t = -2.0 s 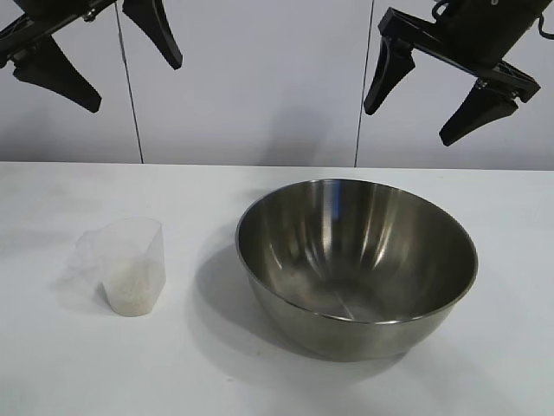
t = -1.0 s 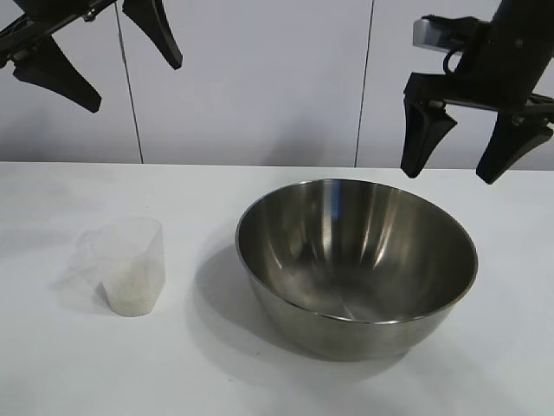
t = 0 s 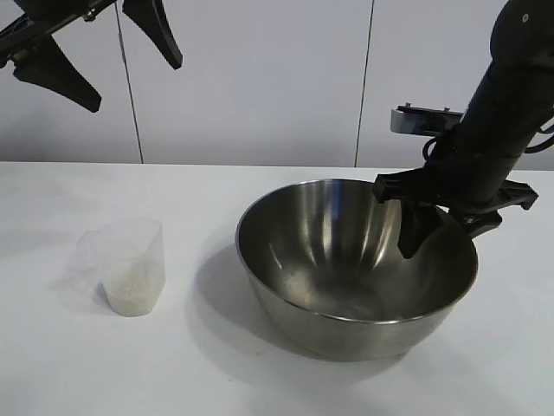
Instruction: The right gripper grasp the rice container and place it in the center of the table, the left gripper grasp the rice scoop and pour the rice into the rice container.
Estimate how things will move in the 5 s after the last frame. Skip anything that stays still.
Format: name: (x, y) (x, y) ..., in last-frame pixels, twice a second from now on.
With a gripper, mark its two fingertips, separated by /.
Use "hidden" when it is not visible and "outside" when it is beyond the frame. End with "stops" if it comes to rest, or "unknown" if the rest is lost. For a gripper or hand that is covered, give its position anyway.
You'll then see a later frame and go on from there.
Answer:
stainless steel bowl: (357, 268) (346, 263) (350, 241) (350, 213) (301, 253) (293, 274) (290, 277) stops
robot's left gripper: (109, 105)/(161, 79) (109, 105)/(161, 79) (110, 104)/(161, 78) (110, 104)/(161, 78) (110, 104)/(161, 78) (110, 104)/(161, 78) (110, 104)/(161, 78) (110, 104)/(161, 78) (110, 103)/(161, 77) (117, 86)/(165, 59) (116, 88)/(164, 67)
robot's right gripper: (416, 259)/(439, 260) (422, 284)/(423, 284) (442, 232)/(443, 233) (435, 217)/(436, 217) (383, 236)/(384, 236) (381, 262)/(382, 262) (363, 245)/(401, 252) (427, 147)/(476, 166) (435, 133)/(482, 161) (434, 133)/(481, 161) (427, 124)/(473, 155)

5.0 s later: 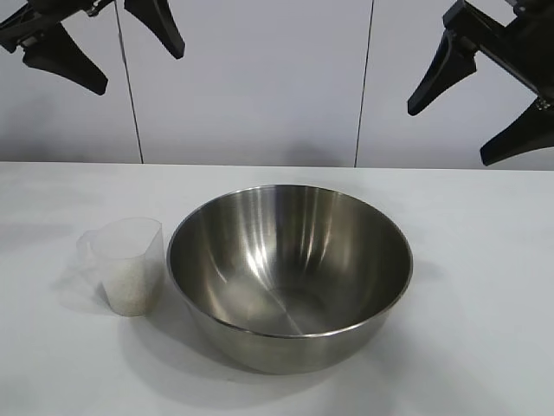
robot's left gripper: (116, 89)/(164, 67) (91, 1)/outside outside/(47, 101) (25, 208)/(70, 227) (30, 281)/(72, 303) (41, 291)/(82, 311) (38, 278)/(78, 297) (48, 271)/(87, 290) (61, 284)/(99, 301) (76, 272)/(113, 287) (79, 244)/(111, 255)
robot's right gripper: (427, 124)/(473, 155) (426, 123)/(472, 154) (426, 122)/(472, 153) (397, 123)/(444, 152) (400, 126)/(447, 155) (402, 128)/(449, 156) (403, 130)/(450, 158) (404, 131)/(451, 158) stops

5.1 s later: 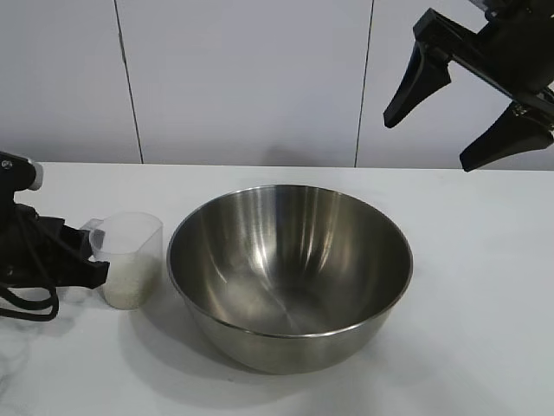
clear plastic measuring cup: (126, 258) (113, 255) (120, 223) (124, 149) (204, 141) (227, 178) (251, 214) (268, 213) (283, 202) (293, 184) (299, 170)
robot's left gripper: (83, 245)/(108, 253) (98, 249)/(99, 250) (106, 212)/(107, 212) (108, 133)/(108, 133) (198, 103)/(198, 104) (229, 108)/(229, 109) (282, 175)/(281, 176) (318, 176)/(317, 176) (339, 185)/(338, 186) (352, 161)/(351, 162) (355, 157)/(354, 157)
robot's right gripper: (405, 134)/(453, 162) (405, 135)/(453, 162) (405, 135)/(453, 162) (405, 135)/(453, 162) (406, 136)/(455, 162) (409, 139)/(458, 164) (410, 142)/(459, 168) (411, 145)/(461, 171) (416, 152)/(466, 176) stops

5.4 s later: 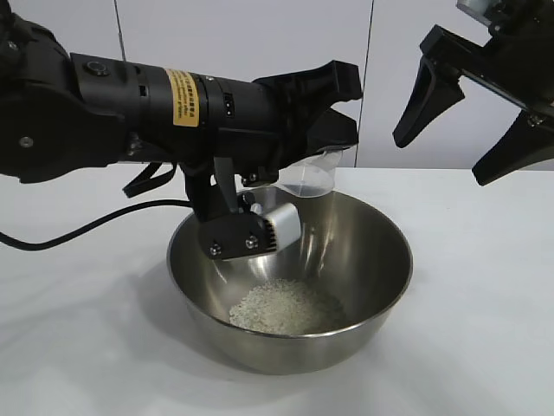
clear plastic measuring cup: (305, 158) (299, 128) (218, 57) hidden hidden (128, 193) (121, 226) (118, 232) (123, 233) (130, 246) (135, 256)
robot's left gripper: (365, 142)/(364, 143) (346, 88)/(346, 89) (221, 6)/(222, 7) outside (83, 110)/(84, 110) (110, 190)/(111, 190) (107, 220)/(107, 220) (103, 223)/(104, 224) (108, 246)/(109, 247) (103, 248)/(117, 255) (84, 275)/(110, 287)

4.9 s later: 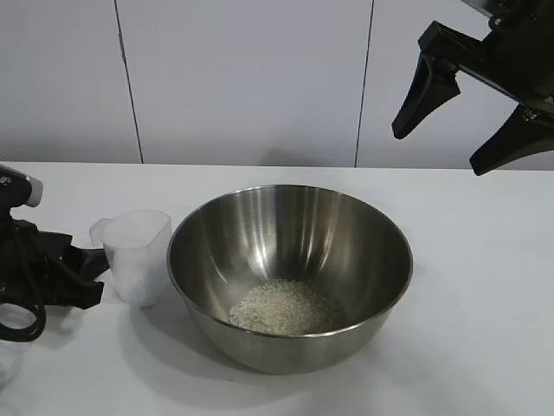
robot's left gripper: (90, 263)/(115, 275) (47, 255)/(88, 271) (14, 221)/(64, 224) (56, 111)/(102, 92) (78, 80)/(121, 67) (83, 68)/(124, 52) (50, 13)/(85, 41) outside/(31, 30) (2, 23)/(49, 14) outside (47, 7)/(83, 21)

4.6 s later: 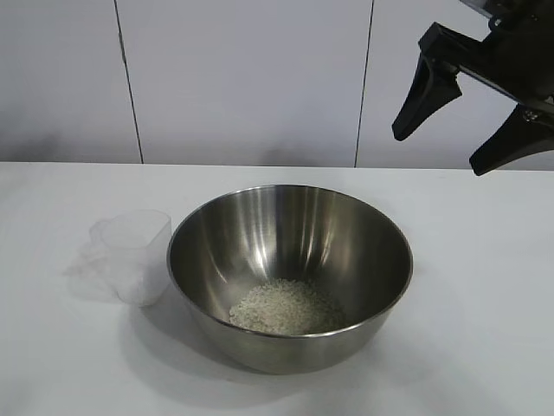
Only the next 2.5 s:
robot's left gripper: outside (42, 21)/(79, 34) (32, 46)/(75, 40) (101, 103)/(149, 75) (126, 125)/(174, 97) (126, 124)/(174, 96)

